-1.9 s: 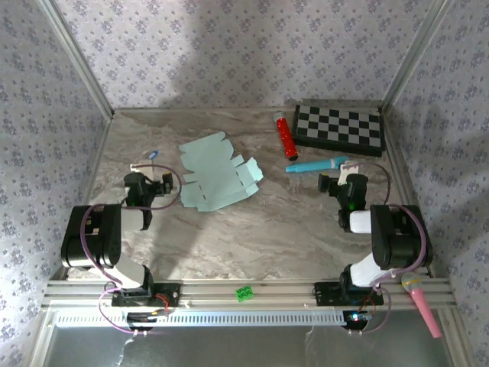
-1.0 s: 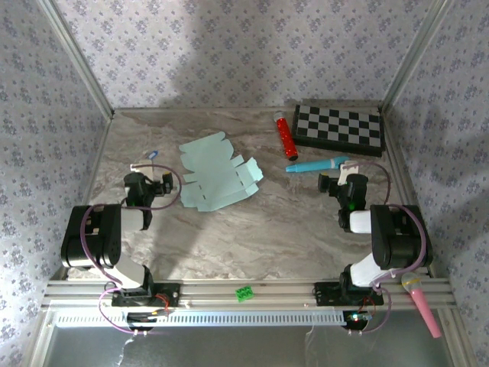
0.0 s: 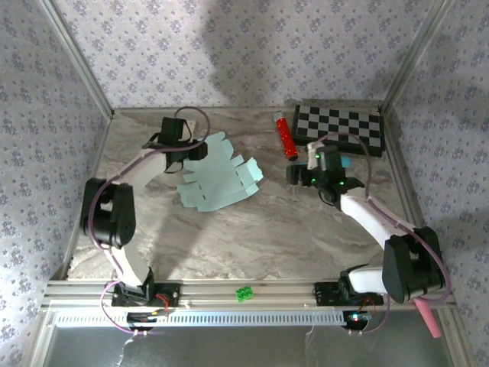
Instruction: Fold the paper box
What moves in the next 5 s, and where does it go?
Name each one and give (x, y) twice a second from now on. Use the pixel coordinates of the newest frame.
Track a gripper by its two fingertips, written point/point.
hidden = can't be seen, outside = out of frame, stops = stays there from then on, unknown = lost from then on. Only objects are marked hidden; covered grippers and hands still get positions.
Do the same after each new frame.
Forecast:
light blue paper box: (219, 174) (219, 174) (220, 177) (223, 183) (225, 188) (225, 188) (228, 194) stops
robot's left gripper: (195, 149)/(203, 149) (206, 148)/(206, 148) (202, 160)/(202, 160) (206, 193)/(206, 193) (200, 179)/(202, 178) (195, 189)/(195, 189) (204, 213)/(204, 213) (211, 208)/(215, 207) (206, 197)/(206, 197) (209, 211)/(209, 211) (221, 213)/(221, 213)
robot's right gripper: (290, 170)/(311, 169) (236, 178)/(239, 177) (232, 186)/(233, 186) (242, 176)/(243, 176) (241, 175)/(243, 174) (247, 182)/(248, 182) (237, 176)/(238, 175) (232, 172)/(234, 172) (243, 177)/(244, 177) (242, 177)/(242, 177) (232, 173)/(233, 173)

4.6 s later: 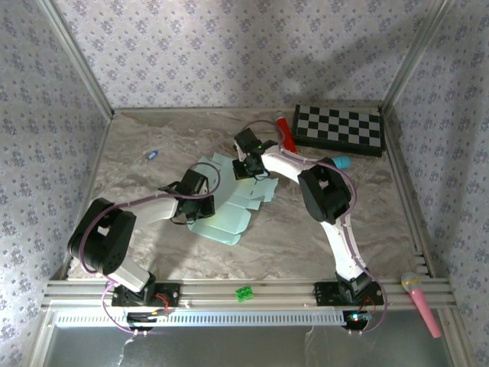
robot's left gripper: (211, 211)/(211, 211) (223, 213)/(223, 213) (215, 190)/(223, 188) (195, 159)/(206, 156) (197, 157)/(207, 154) (201, 161)/(208, 159) (202, 159)/(208, 157) (211, 159)/(216, 158) (215, 161)/(221, 160) (207, 142)/(213, 142) (230, 158)/(230, 158)
robot's right gripper: (240, 175)/(240, 175) (231, 173)/(232, 173) (232, 170)/(233, 170) (239, 177)/(240, 177) (240, 180)/(240, 180) (240, 180)/(240, 180) (239, 180)/(240, 180) (239, 180)/(240, 180) (239, 180)/(239, 180) (246, 169)/(247, 169) (253, 155)/(263, 156)

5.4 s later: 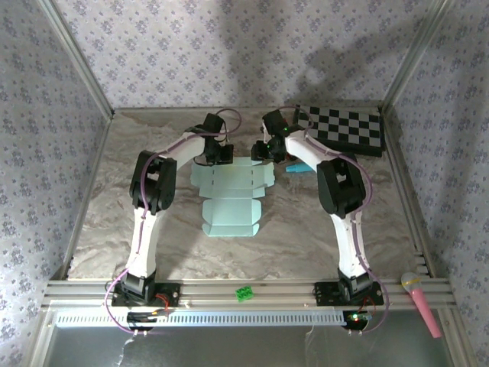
robot's right gripper: (256, 158)/(266, 159) (255, 158)/(262, 159) (251, 156)/(257, 157) (259, 155)/(267, 156) (255, 157)/(262, 158) (244, 151)/(250, 152) (243, 155)/(248, 156) (252, 150)/(258, 150) (254, 152)/(262, 152) (252, 155)/(257, 156) (243, 155)/(249, 156)

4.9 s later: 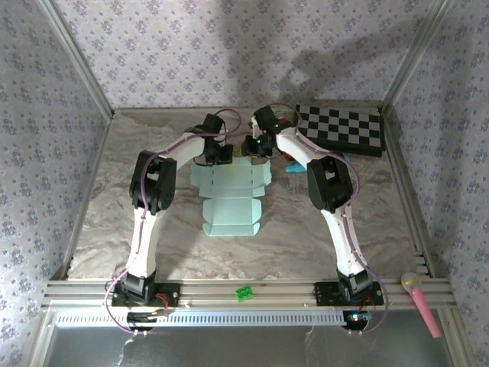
robot's left gripper: (229, 162)/(229, 162) (229, 162)/(229, 162) (216, 149)/(227, 148) (191, 187)/(205, 184) (195, 190)/(207, 186) (198, 191)/(209, 187) (200, 190)/(208, 187) (209, 190)/(218, 188) (209, 190)/(218, 188) (221, 182)/(221, 182) (229, 190)/(229, 190)
robot's right gripper: (244, 154)/(250, 154) (245, 156)/(250, 156) (247, 159)/(254, 159) (233, 179)/(237, 179) (237, 189)/(239, 188) (236, 189)/(239, 188) (237, 189)/(239, 188) (236, 188)/(238, 188) (235, 188)/(237, 188) (248, 176)/(253, 176) (258, 184)/(267, 185)

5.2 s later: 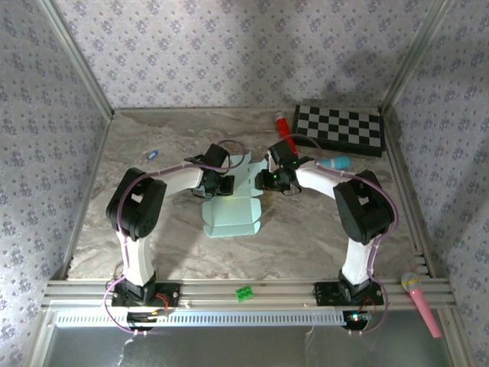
robot's left gripper: (229, 192)/(229, 192) (229, 193)/(229, 193) (229, 193)/(229, 193) (229, 193)/(229, 193) (227, 186)/(235, 186) (225, 201)/(225, 201) (217, 218)/(217, 218) (209, 214)/(209, 214) (198, 206)/(207, 206) (211, 198)/(211, 198) (214, 199)/(214, 199)
robot's right gripper: (258, 186)/(268, 186) (254, 191)/(263, 192) (246, 189)/(252, 189) (241, 190)/(247, 190) (246, 180)/(252, 180) (239, 166)/(242, 166) (240, 176)/(242, 176) (246, 185)/(249, 184) (238, 179)/(245, 177) (243, 160)/(256, 155) (244, 165)/(255, 159)

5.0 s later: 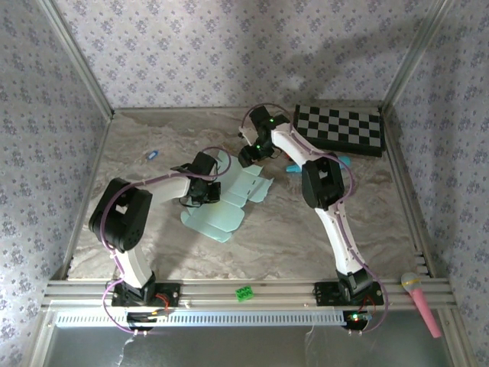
light blue paper box: (225, 195) (225, 195) (225, 195) (225, 195) (226, 188) (226, 183) stops
robot's left gripper: (214, 199)/(214, 199) (215, 199)/(215, 199) (215, 199)/(215, 199) (215, 199)/(215, 199) (206, 200)/(214, 199) (200, 208)/(202, 208) (204, 205)/(204, 205) (208, 202)/(208, 202) (212, 198)/(212, 198) (207, 201)/(215, 197) (169, 182)/(182, 176)
robot's right gripper: (244, 165)/(255, 159) (243, 168)/(253, 164) (245, 167)/(251, 164) (246, 167)/(248, 166) (245, 159)/(246, 159) (241, 152)/(241, 152) (236, 155)/(236, 155) (233, 157)/(233, 157) stops

